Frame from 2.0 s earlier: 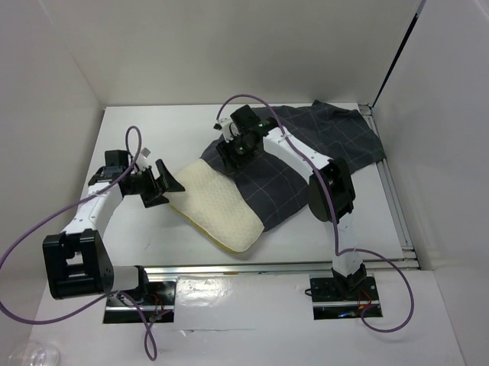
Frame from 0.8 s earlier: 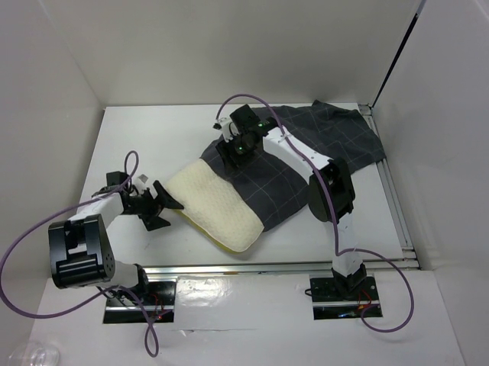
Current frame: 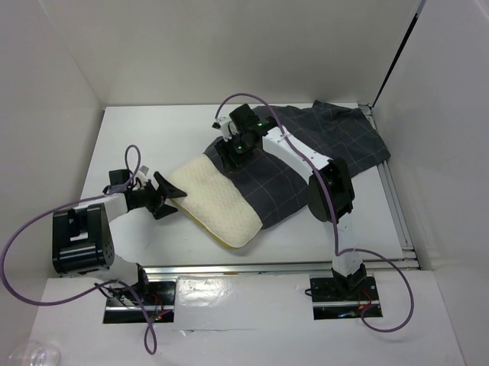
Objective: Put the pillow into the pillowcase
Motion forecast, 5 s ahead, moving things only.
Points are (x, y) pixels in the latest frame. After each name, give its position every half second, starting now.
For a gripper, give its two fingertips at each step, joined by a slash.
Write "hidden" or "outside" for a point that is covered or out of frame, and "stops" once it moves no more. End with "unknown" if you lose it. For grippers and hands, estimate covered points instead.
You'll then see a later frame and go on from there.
cream pillow with yellow band: (255, 178) (255, 173) (254, 172) (254, 172) (254, 172) (254, 171) (255, 171) (256, 170) (256, 164) (259, 166) (264, 173)
dark grey checked pillowcase: (296, 156) (298, 156) (296, 157) (294, 157) (294, 157) (294, 157) (293, 156) (291, 155) (287, 151) (292, 155) (304, 166)
robot's left gripper: (177, 209)/(185, 194) (185, 187)/(185, 187) (181, 171)/(181, 171) (180, 182)/(180, 182) (182, 182)/(182, 182) (183, 182)/(183, 182) (185, 179)/(185, 179) (190, 178)/(190, 178) (196, 169)/(196, 169) (198, 156)/(198, 156) (204, 161)/(204, 161)
robot's right gripper: (225, 173)/(235, 166) (225, 173)/(235, 166) (219, 163)/(229, 156) (208, 114)/(221, 105) (208, 134)/(220, 126) (211, 139)/(216, 135) (209, 142)/(209, 142) (199, 141)/(199, 141) (190, 142)/(190, 142) (191, 146)/(191, 144) (204, 148)/(214, 136)

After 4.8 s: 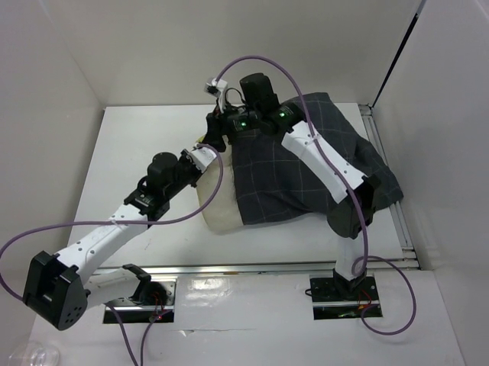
cream pillow with yellow band: (264, 172) (260, 172) (257, 170) (255, 170) (254, 169) (255, 169) (256, 168) (257, 168) (258, 167) (261, 163) (267, 154)
dark grey checked pillowcase: (304, 165) (301, 166) (297, 165) (296, 165) (296, 165) (297, 164) (298, 163) (299, 162) (299, 162) (302, 158) (307, 152)
robot's left gripper: (204, 159)/(204, 159) (196, 165)/(196, 165) (162, 150)/(184, 158) (184, 194)/(191, 220) (194, 206)/(195, 232) (205, 206)/(205, 219) (207, 203)/(208, 218) (202, 205)/(202, 230) (209, 202)/(207, 225) (216, 208)/(216, 208) (222, 167)/(222, 167)
robot's right gripper: (199, 149)/(205, 138) (216, 142)/(228, 130) (239, 154)/(252, 143) (257, 165)/(271, 157) (256, 166)/(269, 157) (256, 165)/(269, 157) (256, 165)/(269, 156) (255, 165)/(267, 156) (254, 166)/(267, 157) stops

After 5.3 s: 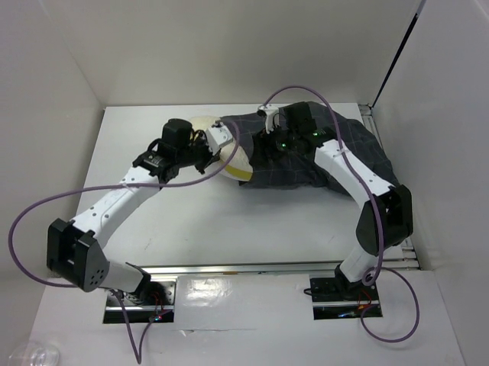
cream pillow with yellow band: (270, 148) (273, 139) (269, 138) (261, 134) (255, 132) (257, 136) (273, 159) (278, 175) (268, 170) (260, 162) (274, 171)
dark grey checked pillowcase: (312, 149) (316, 143) (317, 140) (310, 133) (303, 127) (297, 129) (305, 174) (304, 199) (292, 188) (293, 186) (303, 192)
robot's left gripper: (219, 156)/(219, 156) (215, 136)/(215, 136) (219, 125)/(219, 125) (215, 131)/(215, 131) (217, 139)/(217, 139) (219, 139)/(219, 139) (228, 132)/(228, 132) (213, 138)/(228, 141) (177, 126)/(195, 124) (170, 125)/(182, 122) (206, 135)/(206, 135)
robot's right gripper: (250, 163)/(262, 154) (243, 162)/(255, 148) (243, 173)/(254, 165) (247, 151)/(260, 146) (246, 144)/(246, 144) (214, 150)/(214, 150) (208, 153)/(208, 153) (214, 144)/(214, 144) (213, 110)/(213, 110) (224, 106)/(224, 106) (218, 122)/(218, 122)

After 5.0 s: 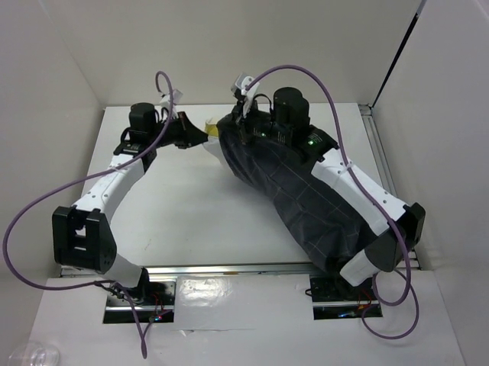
cream pillow with yellow band: (275, 172) (275, 174) (270, 176) (266, 181) (263, 203) (270, 206) (271, 206) (271, 206) (271, 206) (270, 204) (265, 191)
dark grey checked pillowcase: (304, 193) (300, 195) (296, 197) (292, 200) (283, 221) (287, 223) (287, 223) (287, 223) (287, 223) (287, 220) (291, 203)
robot's left gripper: (211, 137)/(211, 137) (225, 144)/(225, 144) (216, 141)/(216, 141) (201, 146)/(201, 146) (174, 158)/(195, 162) (192, 126)/(199, 131) (243, 165)/(243, 165) (249, 165)/(249, 165) (250, 159)/(250, 159) (239, 165)/(239, 165) (224, 174)/(224, 174)
robot's right gripper: (217, 123)/(217, 123) (200, 131)/(200, 131) (194, 136)/(194, 136) (193, 137)/(197, 121) (246, 131)/(247, 130) (265, 144)/(276, 138) (308, 128)/(308, 128) (277, 168)/(277, 168) (275, 193)/(275, 193) (276, 176)/(276, 176) (258, 157)/(258, 157)

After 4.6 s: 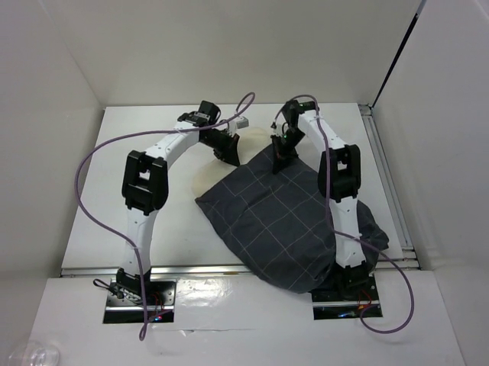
cream pillow with yellow band: (270, 204) (264, 189) (249, 199) (251, 204) (252, 204) (252, 204) (252, 204) (254, 204) (258, 204) (261, 198) (261, 190)
dark grey checked pillowcase: (287, 220) (292, 200) (286, 198) (289, 201) (292, 201) (292, 201) (292, 201) (290, 201) (287, 201) (284, 194) (280, 184)
robot's left gripper: (238, 165)/(238, 165) (224, 175)/(224, 175) (216, 183)/(217, 184) (186, 154)/(200, 158) (178, 158)/(191, 160) (173, 160)/(187, 163) (176, 163)/(189, 165) (194, 174)/(195, 174) (206, 169)/(206, 169) (212, 168)/(212, 168) (214, 168)/(214, 168)
robot's right gripper: (275, 173)/(275, 173) (256, 157)/(256, 157) (230, 172)/(230, 172) (240, 156)/(248, 153) (210, 166)/(216, 163) (215, 163)/(221, 160) (218, 161)/(218, 161) (208, 162)/(208, 162) (200, 162)/(200, 162) (189, 158)/(189, 158) (185, 155)/(185, 155)

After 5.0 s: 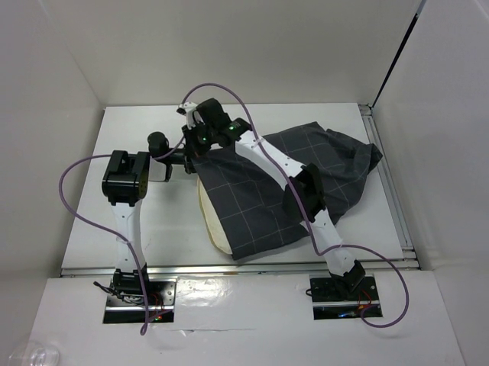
cream pillow with yellow band: (261, 190) (260, 183) (257, 175) (251, 159) (247, 156) (245, 151) (242, 143) (247, 136) (256, 128) (248, 122) (249, 122)
dark grey checked pillowcase: (280, 185) (279, 176) (275, 167) (264, 150) (266, 148) (264, 144) (266, 140) (267, 130) (273, 120) (264, 112) (264, 113)
robot's left gripper: (214, 168)/(214, 168) (217, 168)/(217, 168) (218, 168)/(218, 168) (194, 157)/(195, 151) (183, 155)/(185, 151) (155, 152)/(164, 151) (169, 175)/(176, 173) (208, 172)/(213, 171) (229, 173)/(233, 174) (224, 155)/(230, 158) (211, 141)/(220, 145)
robot's right gripper: (184, 155)/(184, 155) (177, 153)/(177, 153) (176, 153)/(176, 153) (177, 136)/(177, 136) (191, 114)/(191, 114) (195, 101)/(195, 101) (199, 82)/(199, 82) (203, 61)/(203, 61) (216, 34)/(216, 34) (225, 19)/(225, 19) (226, 20)/(226, 20)

